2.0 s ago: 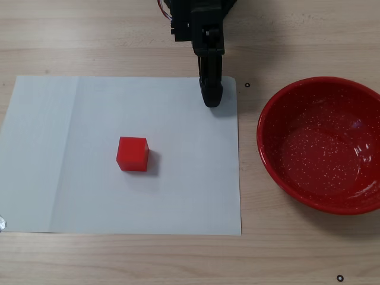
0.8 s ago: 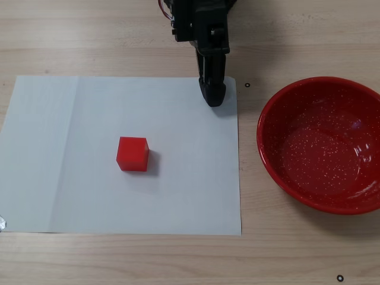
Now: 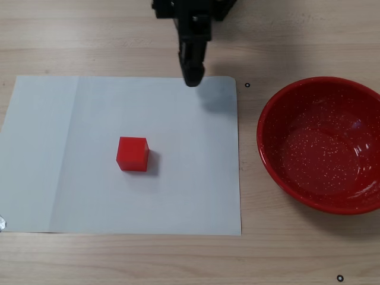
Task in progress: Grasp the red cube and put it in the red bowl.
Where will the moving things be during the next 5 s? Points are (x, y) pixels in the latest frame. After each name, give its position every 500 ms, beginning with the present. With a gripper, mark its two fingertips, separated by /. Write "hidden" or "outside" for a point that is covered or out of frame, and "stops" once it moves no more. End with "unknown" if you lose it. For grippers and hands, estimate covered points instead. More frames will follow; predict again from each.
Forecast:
black robot gripper: (192, 85)/(192, 80) (169, 77)/(169, 72) (142, 97)/(143, 91) (125, 129)/(129, 110) (120, 162)/(128, 104) (123, 177)/(132, 103) (126, 186)/(134, 112) (125, 198)/(132, 123) (127, 199)/(133, 128) (128, 200)/(134, 133) (125, 192)/(131, 132)

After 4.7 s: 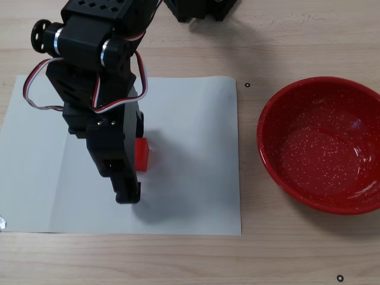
red cube: (133, 154) (125, 150) (118, 146) (137, 125) (194, 102) (272, 80) (321, 77) (327, 105) (336, 136) (338, 144) (338, 144)
black robot gripper: (129, 200)/(135, 135) (122, 187)/(129, 131) (115, 174)/(122, 126) (139, 151)/(141, 107) (203, 126)/(192, 87) (288, 100)/(260, 68) (340, 95)/(303, 68) (343, 122)/(309, 95) (355, 126)/(307, 94) (331, 116)/(314, 103) (290, 100)/(283, 93)

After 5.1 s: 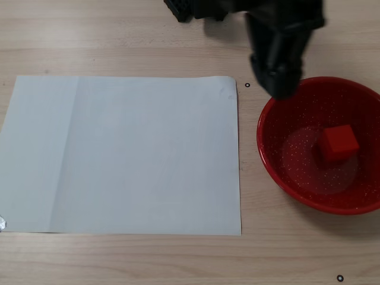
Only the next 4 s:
black robot gripper: (281, 96)/(275, 90) (241, 85)/(239, 80) (233, 97)/(231, 92) (226, 109)/(224, 104) (218, 116)/(217, 110) (217, 110)/(217, 105) (217, 106)/(216, 102) stops

